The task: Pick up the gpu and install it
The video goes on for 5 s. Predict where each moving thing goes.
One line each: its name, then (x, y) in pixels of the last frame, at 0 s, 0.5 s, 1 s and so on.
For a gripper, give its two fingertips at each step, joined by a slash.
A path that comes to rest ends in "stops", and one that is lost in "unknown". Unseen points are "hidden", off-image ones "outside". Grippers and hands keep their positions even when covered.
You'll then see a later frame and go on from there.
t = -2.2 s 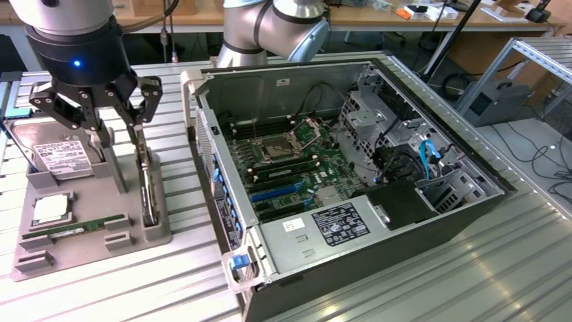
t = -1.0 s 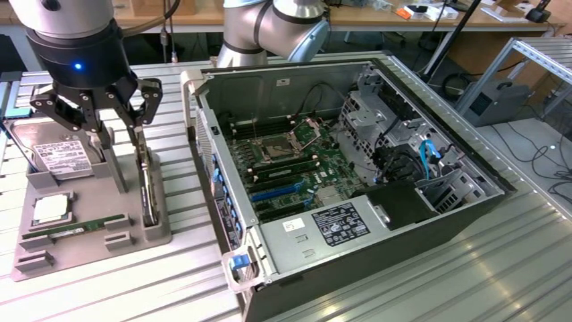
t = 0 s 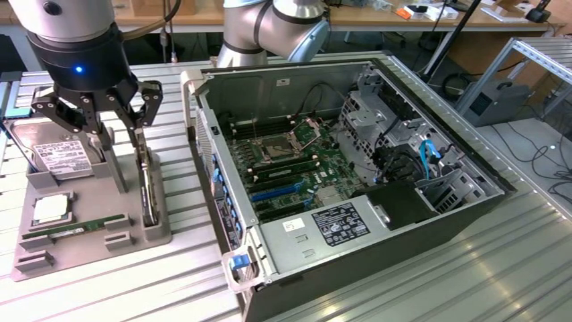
gripper: (133, 144)/(108, 147) (134, 146)/(108, 149) (134, 147)/(109, 150) (136, 148)/(111, 151) (138, 149)/(113, 152) (139, 150)/(114, 153) (140, 152)/(115, 155) (140, 153)/(115, 156) (140, 155)/(116, 158) stops

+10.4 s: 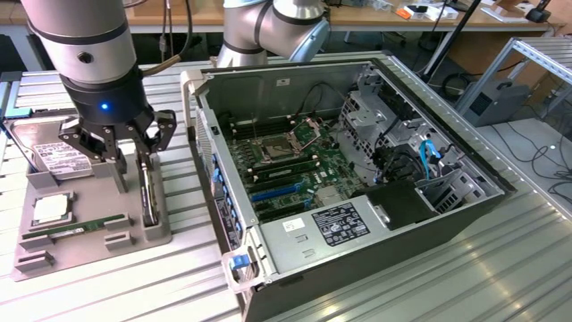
gripper: (148, 168)/(124, 171) (148, 170)/(125, 173) (151, 173)/(128, 177) (152, 176)/(130, 179) (153, 178)/(130, 181) (153, 179)/(131, 183) (155, 182)/(132, 185) stops

